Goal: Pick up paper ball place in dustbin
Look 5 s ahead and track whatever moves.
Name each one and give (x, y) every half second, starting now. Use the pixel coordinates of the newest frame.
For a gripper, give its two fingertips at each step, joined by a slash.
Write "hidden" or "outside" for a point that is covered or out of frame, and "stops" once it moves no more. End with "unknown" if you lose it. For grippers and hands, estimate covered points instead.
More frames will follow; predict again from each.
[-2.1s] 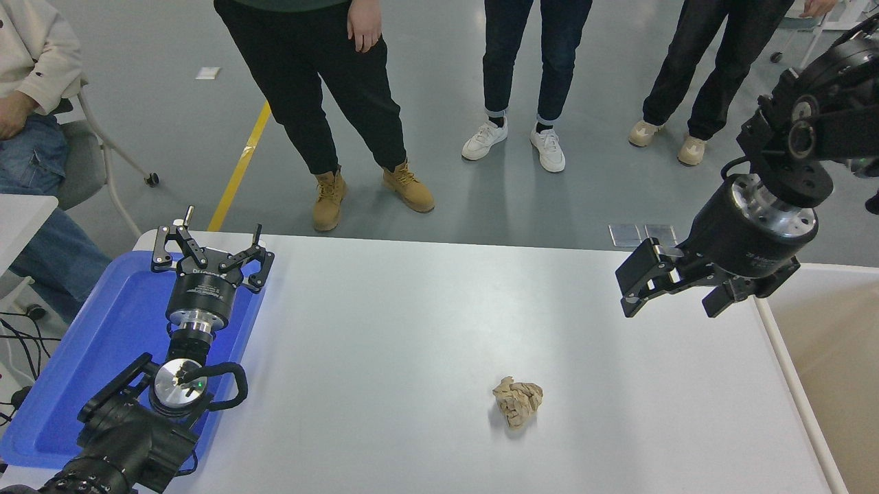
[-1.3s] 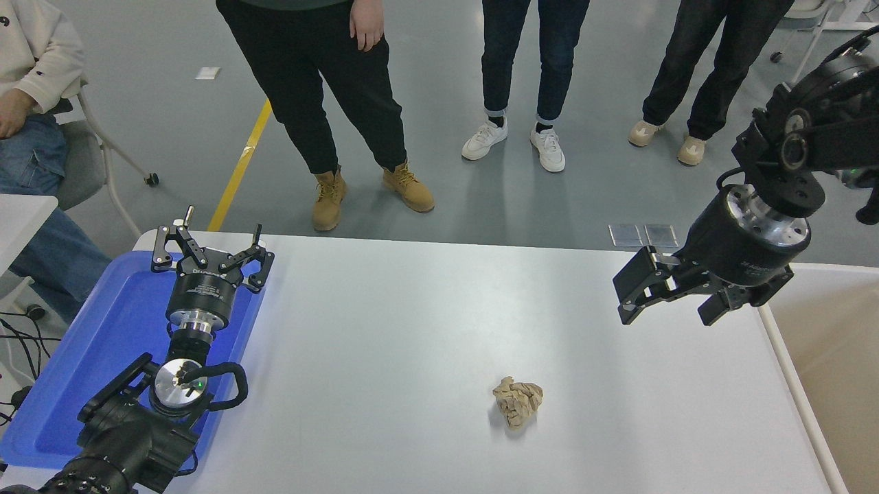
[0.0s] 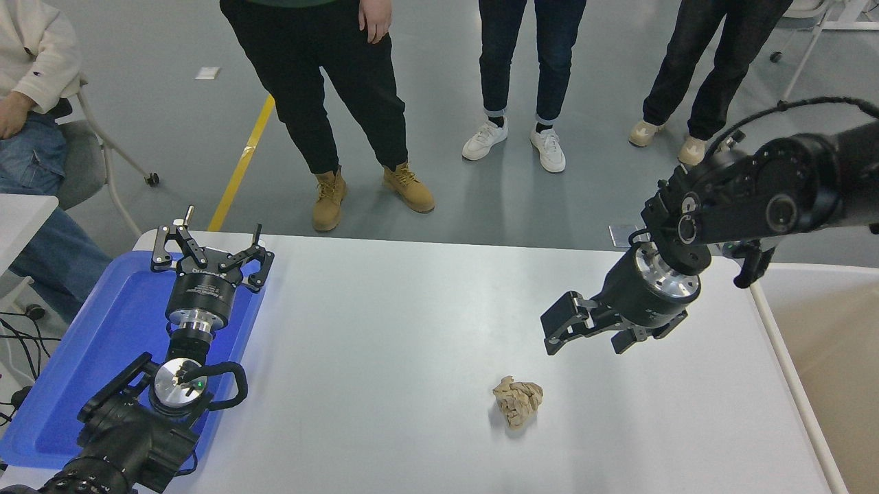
crumpled brown paper ball: (518, 401) (518, 401) (518, 401) (518, 401) (518, 401) (518, 401) (515, 398) (522, 384) (584, 337) (641, 292) (688, 278)
robot's right gripper: (552, 347)/(614, 347) (521, 373)/(576, 369) (504, 380)/(555, 374) (507, 388)/(555, 381) (495, 392)/(542, 388) (498, 399)/(539, 396) (521, 400)/(521, 400) (525, 388)/(525, 388) (594, 336)/(594, 336) (655, 289)/(655, 289) (695, 281)/(695, 281)

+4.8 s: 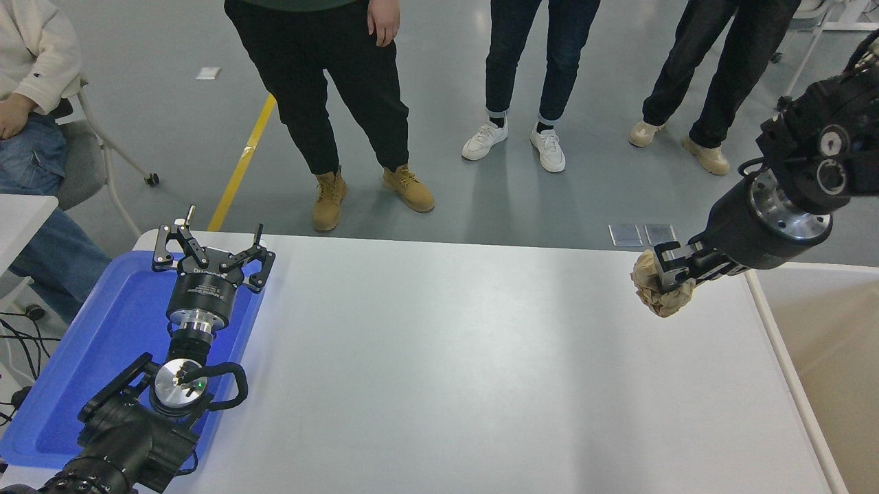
crumpled brown paper ball: (662, 283) (733, 270) (862, 257) hidden hidden (868, 349) (858, 352) (849, 354) hidden hidden hidden
robot's right gripper: (676, 283)/(676, 283) (742, 271)/(742, 271) outside outside outside outside (860, 356)/outside (840, 364)/outside (834, 355)/outside (782, 307)/(844, 319) (734, 224)/(771, 258)

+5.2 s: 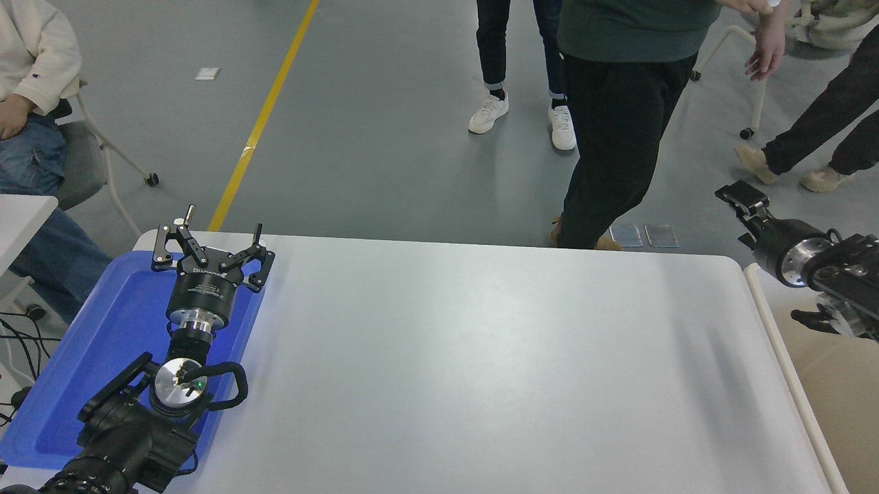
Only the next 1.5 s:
robot's right gripper: (726, 193)/(746, 236) (676, 152)/(670, 203) (615, 137)/(591, 189) (606, 160)/(566, 204)

